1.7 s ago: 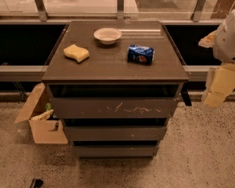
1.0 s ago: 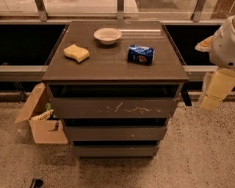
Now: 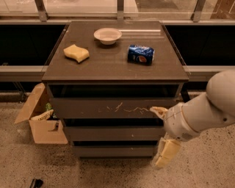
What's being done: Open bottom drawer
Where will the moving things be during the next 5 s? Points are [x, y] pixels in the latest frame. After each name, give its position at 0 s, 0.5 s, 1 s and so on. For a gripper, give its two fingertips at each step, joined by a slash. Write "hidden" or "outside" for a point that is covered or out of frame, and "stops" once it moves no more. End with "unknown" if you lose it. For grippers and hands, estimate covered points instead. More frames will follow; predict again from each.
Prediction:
robot gripper with yellow fingers: [150, 109]/[155, 168] [148, 112]/[154, 171] [141, 123]/[149, 181] [133, 138]/[145, 186] [126, 148]/[140, 187] [124, 150]/[137, 187] [127, 150]/[137, 187] [130, 150]/[139, 187] [134, 151]/[143, 187] [136, 151]/[144, 187] [138, 150]/[145, 186]

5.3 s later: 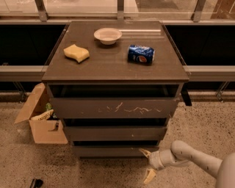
dark grey drawer: [115, 148] [115, 148] [115, 148] [115, 148] [115, 148] [115, 148] [115, 148] [115, 152] stops
robot gripper with yellow fingers: [140, 149]/[145, 184] [140, 149]/[144, 183] [141, 148]/[145, 180] [139, 143]/[142, 175] [138, 140]/[138, 171] [134, 141]/[133, 167] [130, 144]/[129, 162] [129, 152]/[130, 159] [129, 156]/[130, 161] [129, 156]/[130, 160] [128, 153]/[129, 163]

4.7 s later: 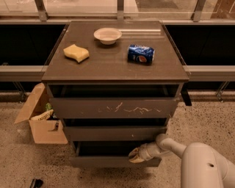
dark grey drawer: [115, 154] [115, 154] [115, 154] [115, 154] [115, 154] [115, 155] [115, 160] [115, 164] stops
robot gripper with yellow fingers: [129, 156]/[130, 160] [128, 151]/[129, 164] [130, 143]/[133, 171] [129, 145]/[133, 176] [128, 149]/[131, 178] [126, 154]/[128, 177] [126, 164]/[128, 178] [126, 171]/[128, 180] [126, 173]/[128, 181] [126, 171]/[128, 181] [134, 163]/[137, 184]

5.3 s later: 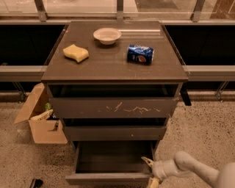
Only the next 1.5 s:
robot gripper with yellow fingers: [142, 158]/[146, 187] [159, 154]/[161, 187] [175, 151]/[175, 187] [187, 149]/[185, 187]

